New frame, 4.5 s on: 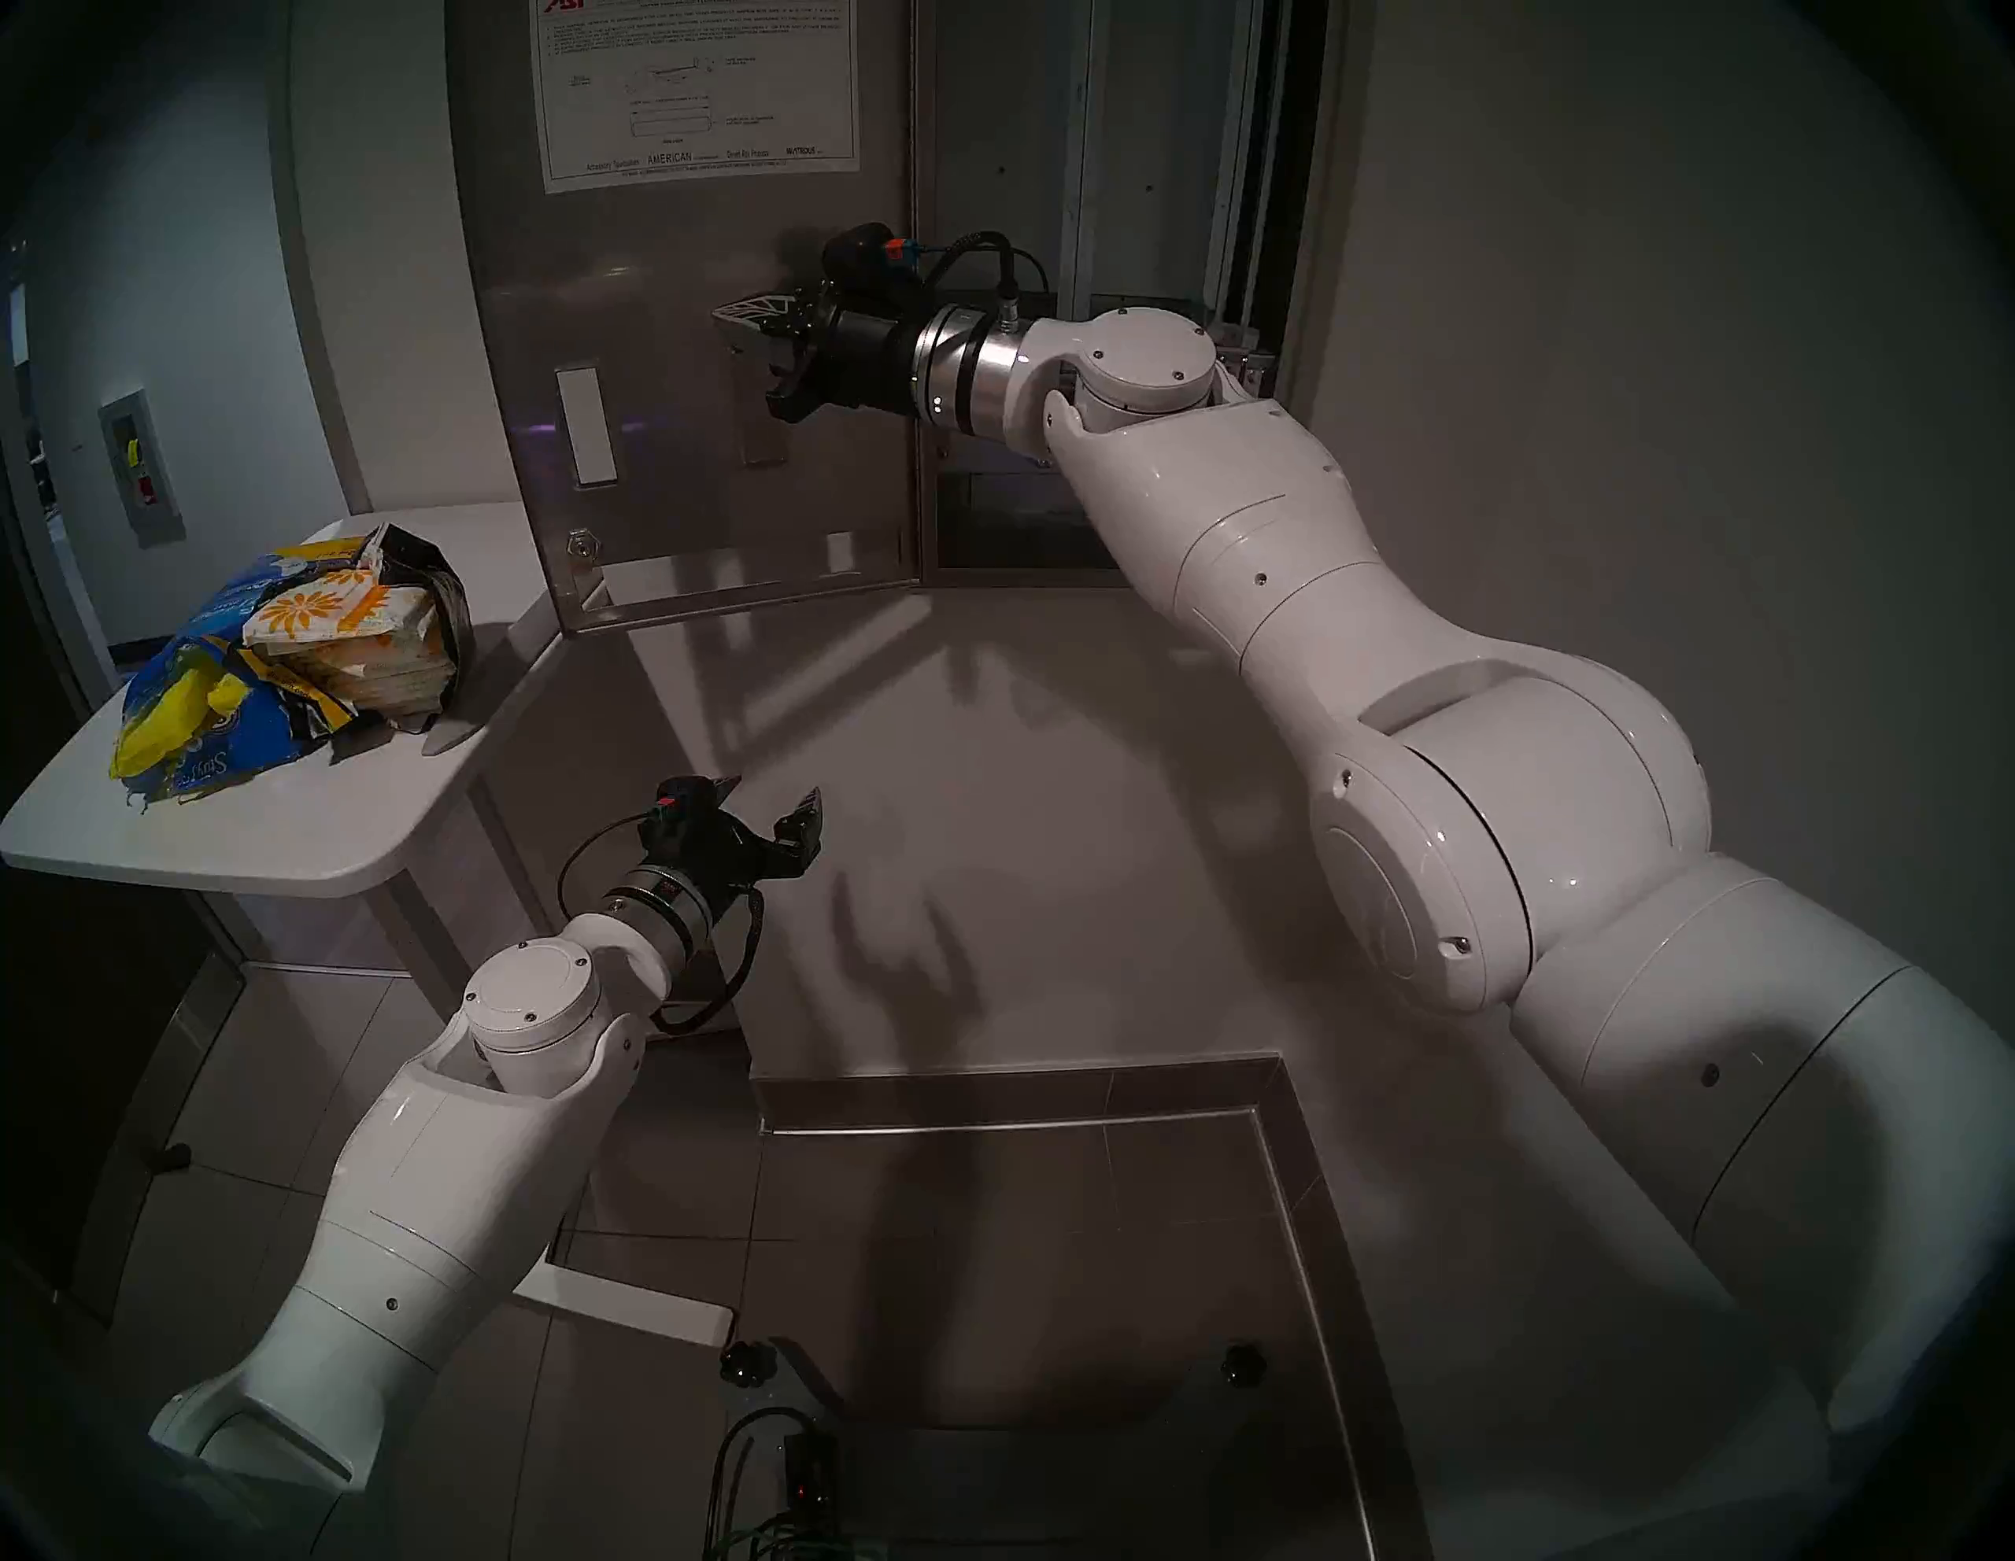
robot's right gripper: (766, 319)/(764, 321) (768, 309)/(766, 310) (817, 310)/(815, 311) (829, 299)/(827, 301) (803, 314)/(801, 315) (779, 308)/(776, 309) (760, 308)/(758, 309) (754, 305)/(752, 306) (812, 279)/(810, 280) (895, 202)/(893, 203) (1091, 120)/(1089, 120)

